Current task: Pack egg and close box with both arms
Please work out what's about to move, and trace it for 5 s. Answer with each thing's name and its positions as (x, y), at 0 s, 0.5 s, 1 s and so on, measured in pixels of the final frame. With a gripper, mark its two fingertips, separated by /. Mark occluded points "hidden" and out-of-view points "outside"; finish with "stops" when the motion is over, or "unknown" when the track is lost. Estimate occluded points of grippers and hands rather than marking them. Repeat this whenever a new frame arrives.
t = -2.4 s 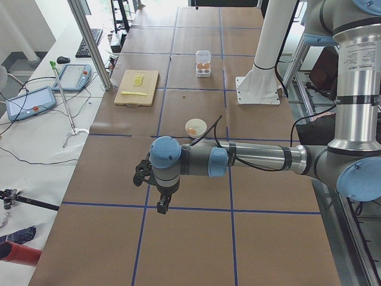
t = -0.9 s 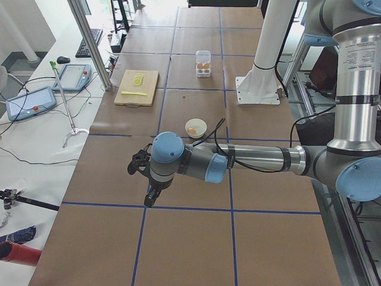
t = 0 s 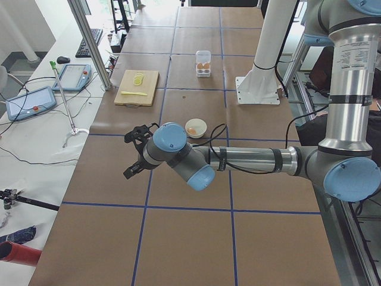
brown egg: (192, 131) hidden hidden (192, 131) (192, 131) (192, 131) (192, 131) (191, 131) (191, 130) (190, 130) (188, 120)
robot's left gripper: (130, 175)/(148, 163) (145, 155)/(160, 142) (163, 132)/(174, 121) (180, 128)/(187, 121) (188, 129)/(195, 122) (192, 130)/(200, 123) (192, 130)/(199, 123) (191, 133)/(199, 126) (189, 133)/(196, 126) (188, 132)/(194, 126) (189, 129)/(194, 124)

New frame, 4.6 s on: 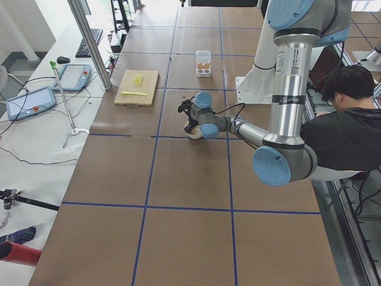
brown egg: (190, 130) (187, 119) (185, 108) (187, 95) (192, 81) (197, 67) (199, 66) (201, 66) (203, 67) (207, 69) hidden
robot's left gripper: (188, 132)/(194, 127) (189, 128)/(194, 124) (183, 116)/(189, 111) (177, 89)/(184, 86) (180, 70)/(187, 67) (194, 66)/(200, 64) (200, 66)/(205, 63) (201, 65)/(206, 63) (200, 65)/(208, 61) (199, 63)/(210, 58) (193, 62)/(204, 56)

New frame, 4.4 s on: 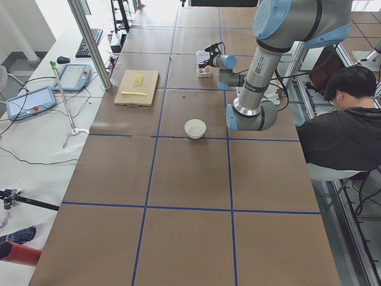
robot's left gripper: (199, 64)/(210, 58) (194, 61)/(205, 56) (176, 71)/(187, 65) (156, 95)/(166, 86) (146, 143)/(154, 131) (151, 199)/(160, 180) (164, 212)/(170, 190) (161, 209)/(168, 187) (160, 208)/(167, 186) (158, 206)/(166, 184) (156, 204)/(164, 183)
robot's right gripper: (183, 8)/(181, 2) (183, 8)/(182, 3) (186, 9)/(185, 3) (190, 10)/(189, 5) (194, 8)/(194, 3) (195, 6)/(194, 1) (193, 4)/outside (191, 5)/(190, 0) (192, 20)/(192, 20) (196, 40)/(196, 40) (200, 57)/(200, 57)

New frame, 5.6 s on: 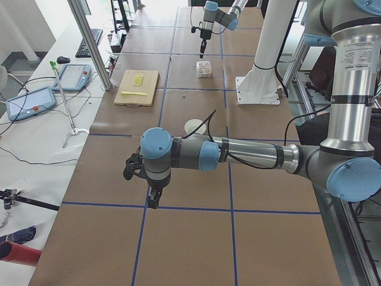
robot's left gripper: (156, 204)/(164, 183) (156, 204)/(164, 183) (156, 204)/(164, 183) (156, 205)/(164, 183) (161, 209)/(168, 188) (163, 211)/(170, 189) stops
robot's right gripper: (201, 59)/(201, 59) (196, 55)/(197, 53) (193, 39)/(193, 33) (192, 16)/(190, 9) (198, 2)/outside (200, 3)/outside stops

